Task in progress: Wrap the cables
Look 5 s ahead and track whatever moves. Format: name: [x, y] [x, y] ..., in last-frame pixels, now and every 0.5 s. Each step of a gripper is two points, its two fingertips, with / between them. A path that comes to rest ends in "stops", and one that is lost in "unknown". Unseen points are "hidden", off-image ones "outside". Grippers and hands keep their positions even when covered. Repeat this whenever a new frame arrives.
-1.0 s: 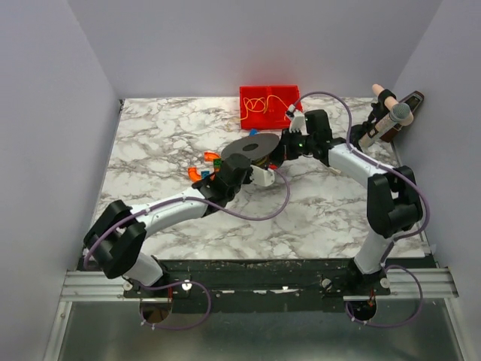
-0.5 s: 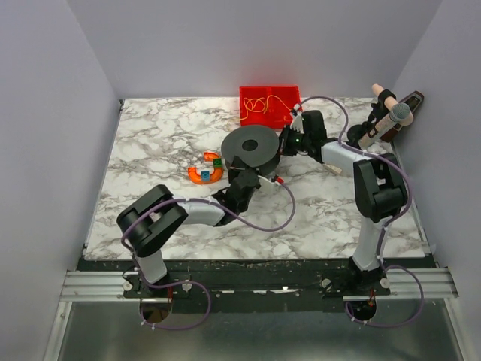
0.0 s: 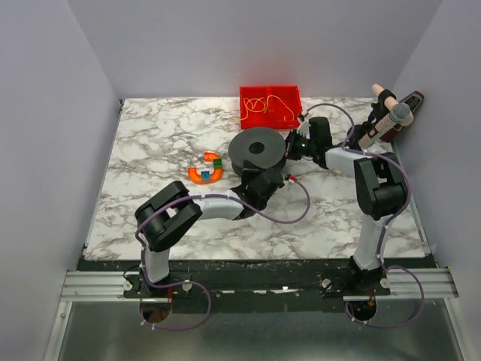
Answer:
dark grey cable spool: [257, 152] [265, 175] [267, 174] [267, 170] [266, 168] [264, 177] stops
robot's left gripper: [246, 164]/[246, 164] [254, 188]/[254, 188] [262, 188]/[261, 190] [263, 184]/[262, 187] [273, 181]/[269, 197] [283, 182]/[279, 206] [296, 174]/[296, 202] [222, 146]/[231, 163] [193, 168]/[204, 183] [186, 169]/[199, 183] [185, 168]/[198, 182]
robot's right gripper: [271, 155]/[271, 155] [280, 176]/[280, 176] [285, 177]/[287, 177] [288, 180]/[294, 181] [290, 182]/[300, 183] [296, 178]/[308, 179] [298, 172]/[311, 172] [297, 161]/[309, 158] [270, 155]/[279, 147] [263, 170]/[263, 168] [263, 179]/[263, 178]

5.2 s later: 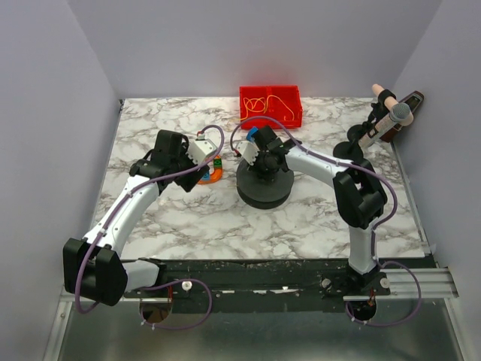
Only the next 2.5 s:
dark grey cable spool: [265, 180] [277, 179] [288, 178] stops
robot's left gripper: [185, 168]/[198, 182] [185, 168]/[197, 182] [183, 166]/[199, 182] [154, 157]/[180, 164] [134, 169]/[159, 163] [135, 168]/[160, 162]
robot's right gripper: [264, 177]/[264, 177] [286, 174]/[286, 174] [289, 162]/[293, 160] [317, 170]/[343, 167] [341, 173]/[367, 178] [342, 165]/[367, 168]

